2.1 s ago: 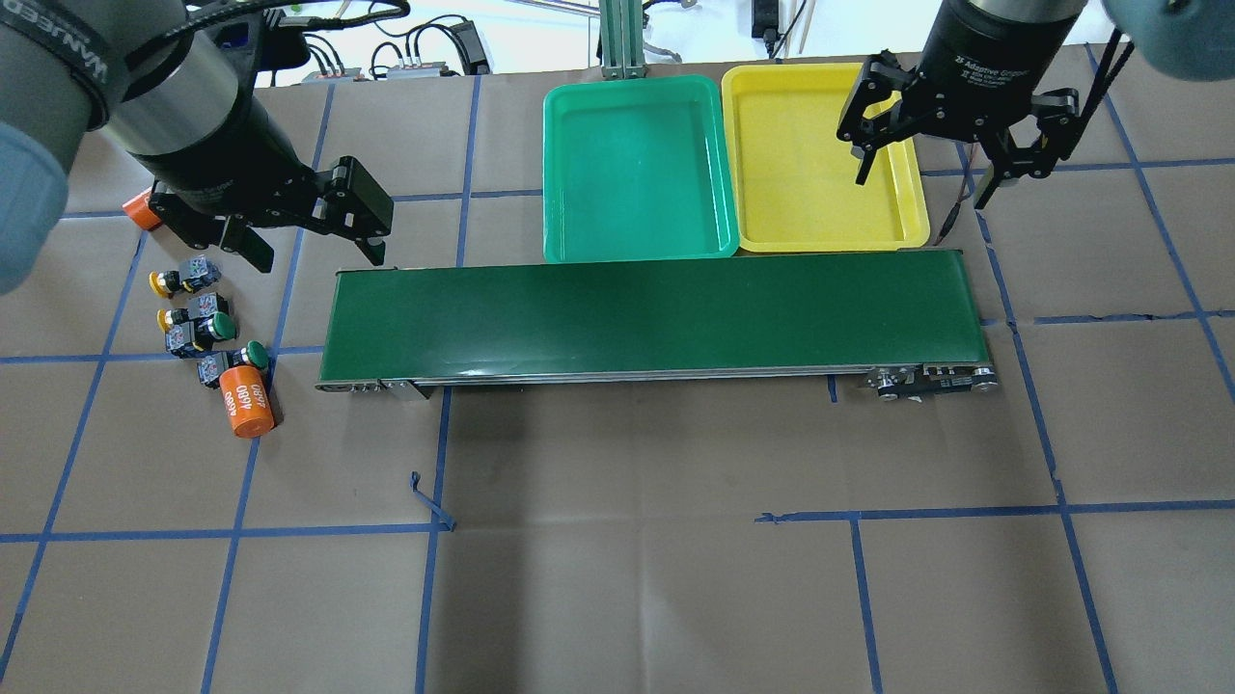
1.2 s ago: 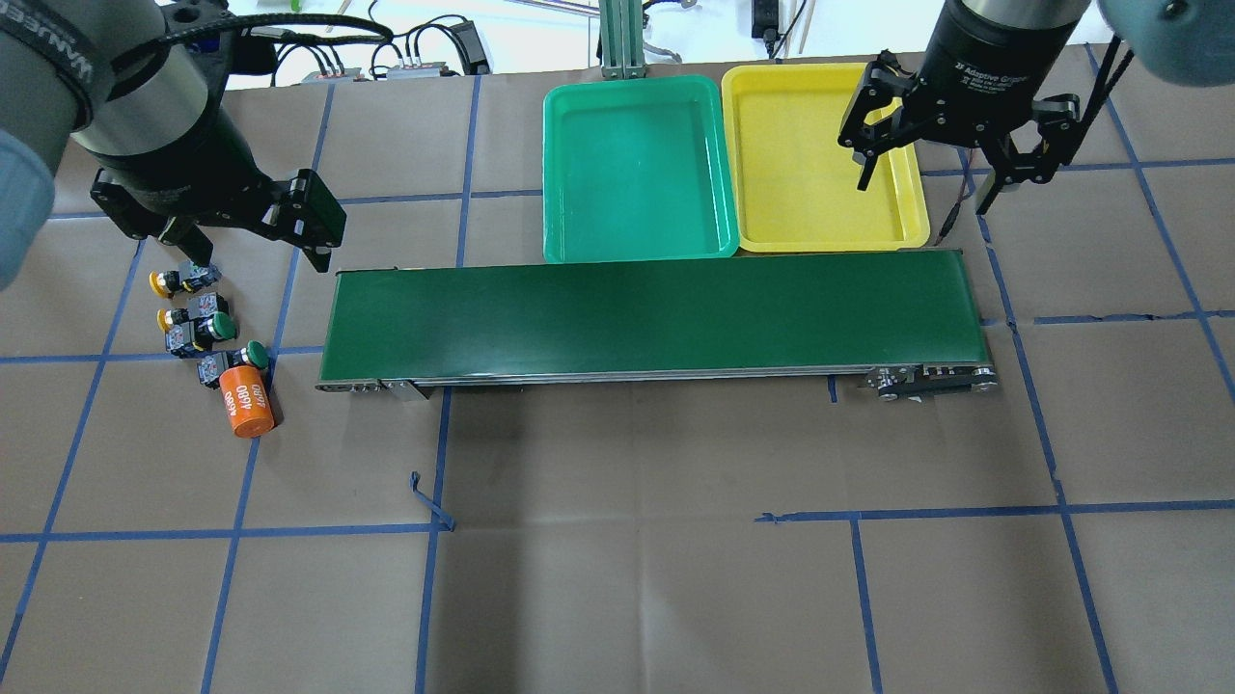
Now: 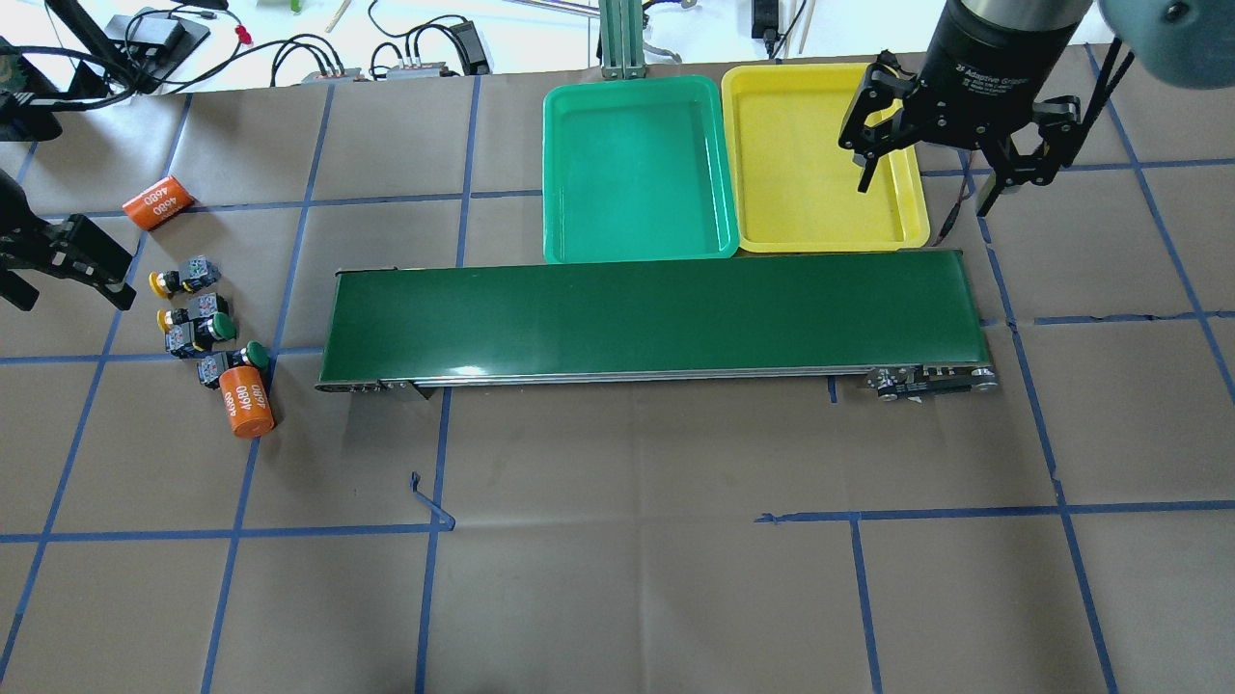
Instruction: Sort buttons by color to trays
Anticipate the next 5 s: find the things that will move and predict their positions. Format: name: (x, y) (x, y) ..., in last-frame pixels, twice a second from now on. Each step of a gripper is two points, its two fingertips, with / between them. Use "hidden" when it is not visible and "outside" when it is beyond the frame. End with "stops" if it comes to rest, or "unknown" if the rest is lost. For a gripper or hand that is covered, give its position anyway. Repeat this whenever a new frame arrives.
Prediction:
orange cylinder marked 4680: (247, 401) (247, 401) (247, 401) (247, 401) (249, 396) (260, 370) (271, 344) (285, 319) (344, 307) (376, 310) (409, 318)
robot's left gripper: (40, 306)/(130, 305) (88, 341)/(166, 338) (164, 381)/(228, 376) (214, 397)/(273, 387) (229, 410)/(277, 401) (224, 404)/(259, 400) (221, 368)/(256, 369) (280, 317)/(307, 334) (346, 298)/(354, 329) (377, 301)/(377, 335) (365, 280)/(366, 342)
robot's right gripper: (867, 186)/(974, 208) (866, 190)/(973, 212) (866, 190)/(973, 213) (866, 192)/(972, 214) (866, 193)/(972, 215) (865, 193)/(971, 215) (865, 194)/(971, 216) (864, 195)/(970, 216) (858, 222)/(962, 229) (856, 274)/(944, 248) (835, 325)/(877, 260)

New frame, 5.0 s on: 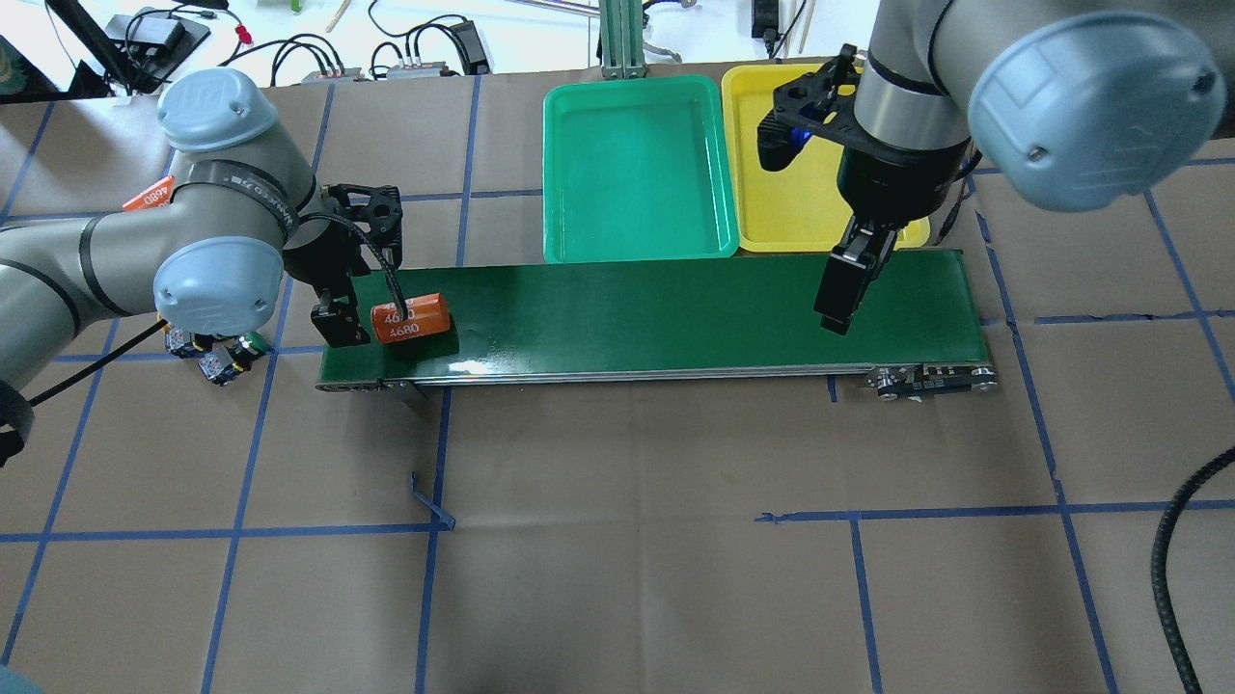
orange cylinder marked 4680: (411, 318) (451, 318) (488, 317) (526, 315) (565, 314) (603, 312) (641, 310) (680, 310) (719, 308) (759, 308) (798, 307)
green push button: (234, 359) (234, 359) (234, 359) (234, 359) (232, 356) (232, 346) (261, 315) (351, 305) (431, 326) (474, 321) (511, 318)
robot's left gripper: (361, 279)/(362, 341) (272, 286)/(290, 341) (217, 306)/(242, 354) (240, 326)/(264, 369) (247, 332)/(266, 368) (246, 337)/(255, 353) (280, 306)/(287, 325) (395, 292)/(397, 314) (439, 302)/(440, 331) (404, 271)/(411, 331) (247, 269)/(273, 321)
robot's right gripper: (834, 326)/(873, 260) (827, 329)/(830, 250) (856, 306)/(838, 226) (861, 302)/(843, 222) (852, 299)/(836, 219) (843, 289)/(831, 207) (846, 302)/(836, 222) (845, 312)/(836, 232) (842, 318)/(834, 240) (833, 326)/(824, 249) (821, 333)/(811, 257)

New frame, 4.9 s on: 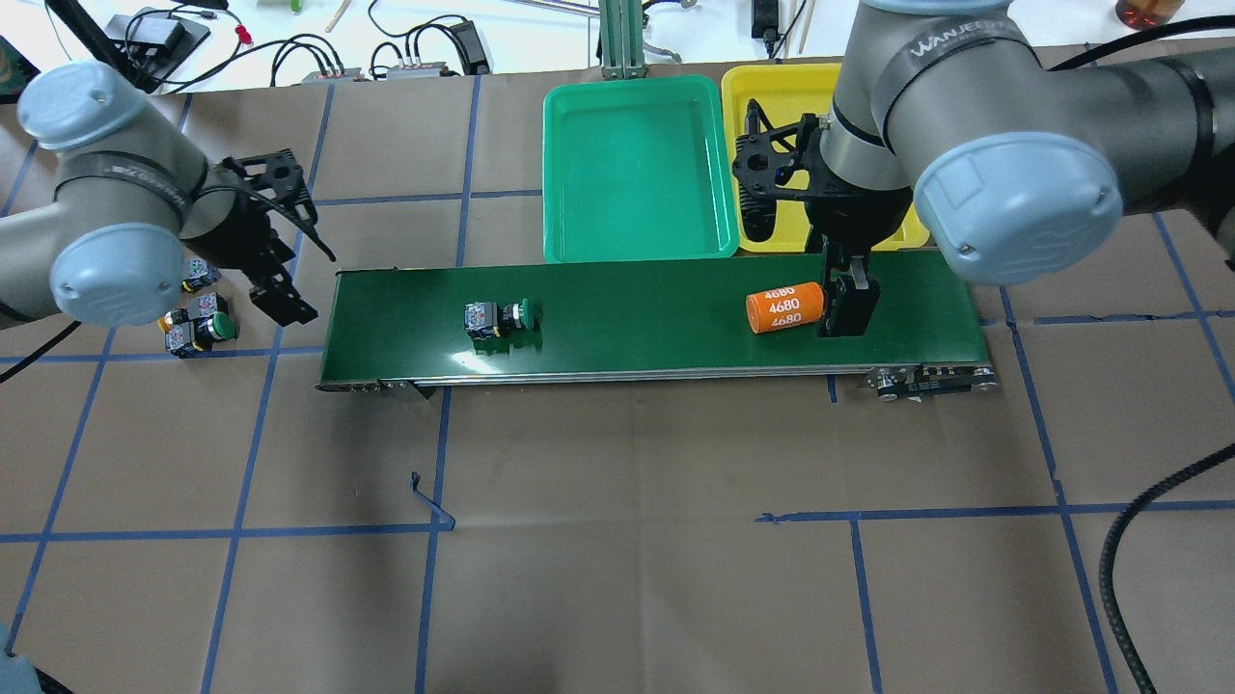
orange cylinder marked 4680: (785, 307) (830, 307) (864, 306) (899, 305) hidden hidden hidden (1052, 316) stops
green push button: (500, 318) (539, 318) (576, 316) (613, 314) (652, 312) (689, 308) (713, 285) (705, 227) (654, 183) (637, 189) (637, 189)
robot's left gripper: (290, 265)/(312, 319) (189, 286)/(218, 333) (194, 308)/(221, 352) (204, 315)/(230, 358) (212, 318)/(237, 361) (214, 320)/(239, 363) (213, 318)/(237, 361) (221, 326)/(245, 368) (227, 336)/(250, 379) (221, 327)/(240, 373) (217, 333)/(227, 367)
robot's right gripper: (825, 332)/(815, 255) (791, 324)/(783, 250) (676, 327)/(678, 258) (621, 345)/(626, 279) (643, 342)/(645, 279) (693, 328)/(692, 289) (721, 307)/(720, 279) (710, 246)/(711, 217) (657, 202)/(660, 172) (647, 205)/(656, 146) (676, 231)/(684, 170)

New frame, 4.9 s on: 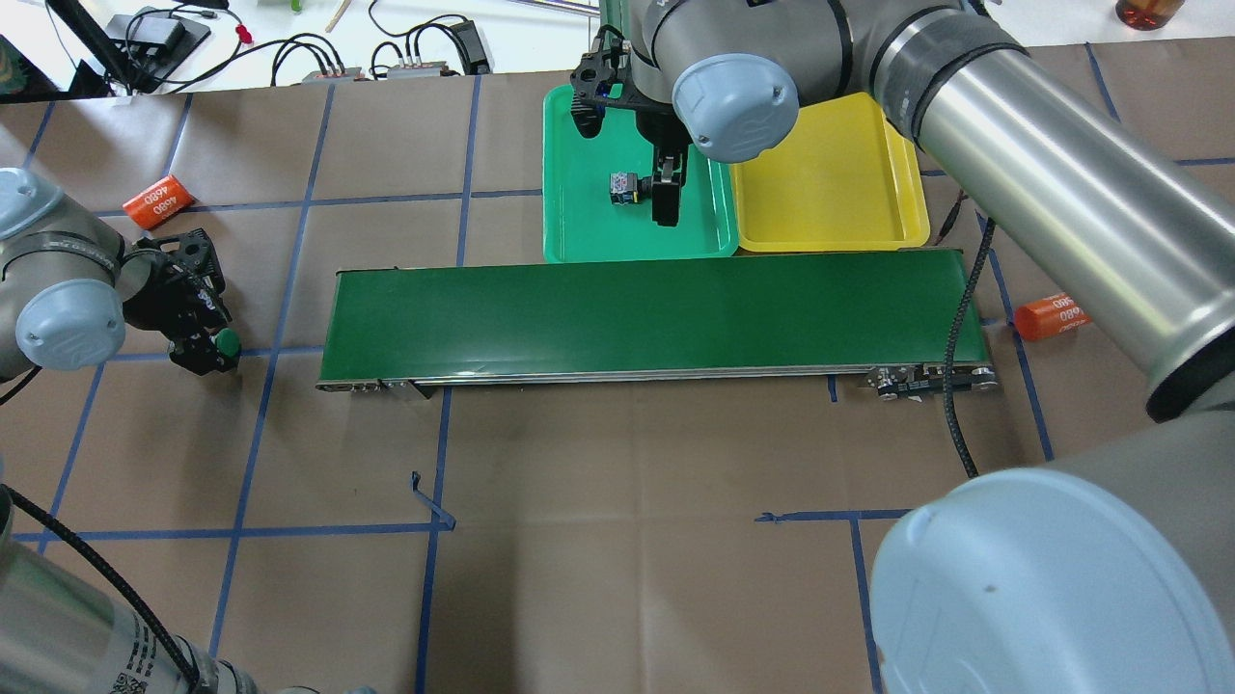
green push button: (206, 345) (224, 328) (241, 310) (293, 305) (370, 310) (442, 314) (480, 312) (519, 310) (553, 308) (592, 307) (632, 305)
robot's left gripper: (218, 327)/(232, 369) (214, 338)/(221, 358) (235, 314)/(242, 335) (335, 292)/(339, 317) (421, 307)/(420, 334) (389, 268)/(392, 329) (243, 248)/(263, 304) (162, 247)/(183, 297) (155, 267)/(175, 314) (172, 292)/(188, 337) (183, 301)/(199, 344)
robot's right gripper: (668, 222)/(676, 161) (696, 266)/(704, 203) (716, 304)/(718, 237) (721, 299)/(714, 230) (718, 292)/(712, 221) (719, 292)/(712, 221) (718, 297)/(714, 227) (717, 300)/(713, 230) (713, 304)/(711, 234) (694, 299)/(700, 230) (658, 309)/(670, 245)

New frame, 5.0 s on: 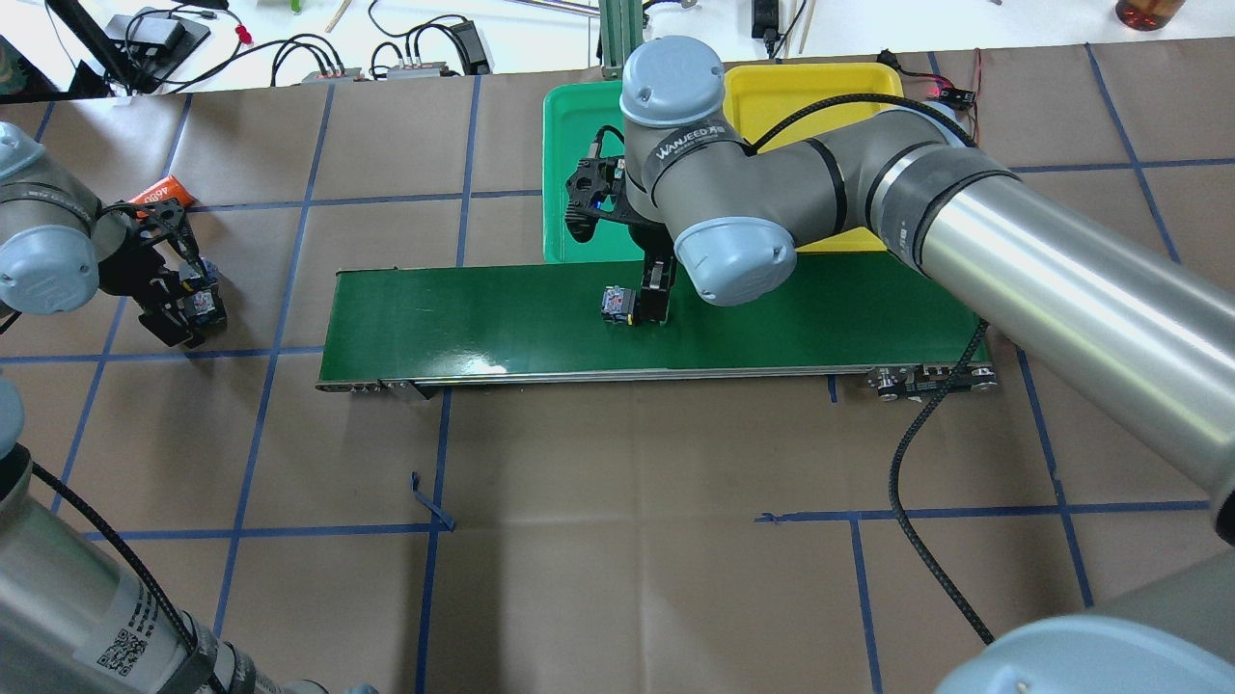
green push button: (635, 305) (673, 303) (712, 298) (739, 271) (730, 202) (701, 133) (670, 150) (662, 158) stops
yellow push button: (191, 314) (192, 312) (192, 307) (214, 285) (297, 272) (378, 302) (412, 325) (447, 326) (485, 324) (524, 323) (563, 322)
robot's left gripper: (184, 301)/(200, 344) (188, 305)/(200, 340) (191, 311)/(198, 331) (204, 288)/(210, 310) (305, 258)/(306, 283) (380, 294)/(377, 320) (386, 302)/(381, 345) (287, 260)/(291, 320) (176, 249)/(191, 302) (151, 240)/(169, 287) (161, 247)/(178, 291)
robot's right gripper: (657, 310)/(669, 247) (677, 339)/(688, 278) (726, 325)/(731, 281) (758, 293)/(759, 270) (748, 208)/(750, 184) (718, 136)/(718, 113) (695, 145)/(694, 99) (699, 148)/(698, 85) (726, 200)/(722, 140) (738, 263)/(734, 199) (734, 282)/(732, 217)

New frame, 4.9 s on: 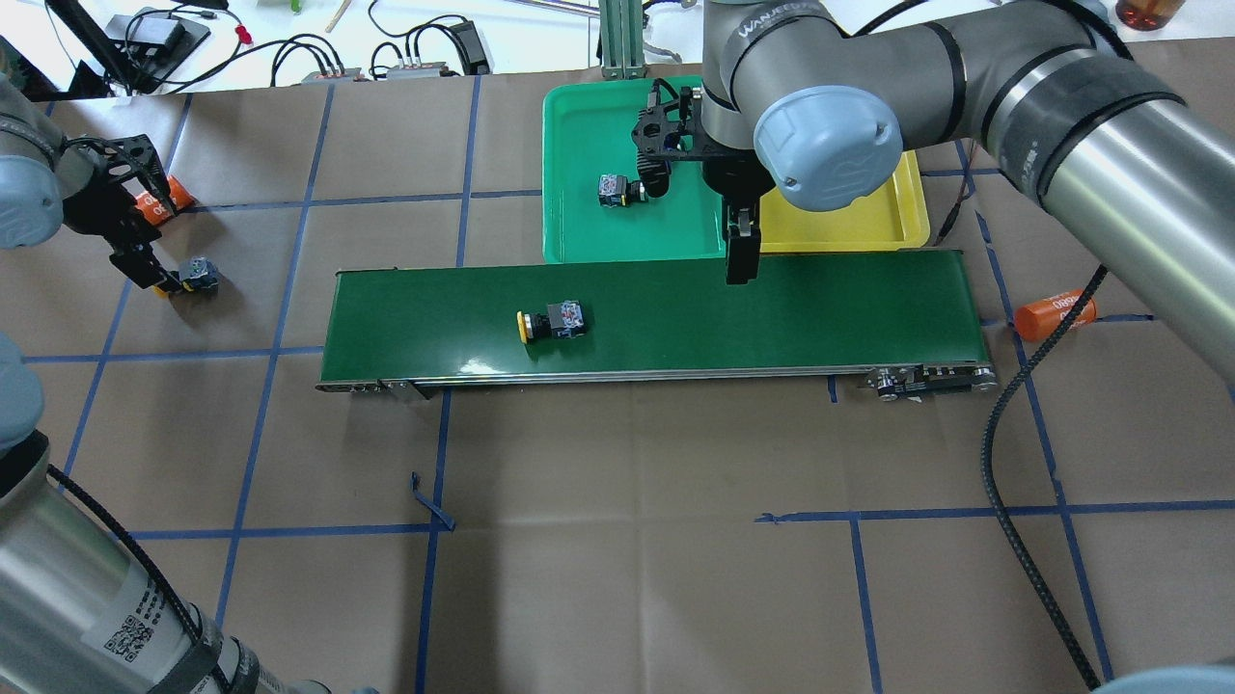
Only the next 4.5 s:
yellow push button: (552, 322) (590, 321) (628, 320) (666, 320) (704, 317) (744, 290) (790, 233) (831, 174) (838, 189) (837, 199)
yellow push button: (183, 280) (183, 280) (196, 276) (244, 261) (299, 256) (353, 298) (384, 324) (422, 327) (460, 324) (498, 324)
robot's left gripper: (155, 243)/(172, 288) (178, 262)/(193, 303) (188, 272)/(196, 297) (210, 259)/(214, 278) (306, 251)/(306, 274) (370, 300)/(368, 324) (373, 308)/(370, 347) (304, 248)/(312, 307) (187, 203)/(212, 252) (113, 158)/(148, 200)
robot's right gripper: (736, 279)/(733, 214) (712, 296)/(711, 231) (670, 339)/(671, 273) (670, 349)/(665, 285) (708, 340)/(702, 286) (752, 306)/(749, 276) (801, 243)/(798, 212) (842, 180)/(840, 152) (853, 177)/(852, 122) (853, 201)/(849, 139)

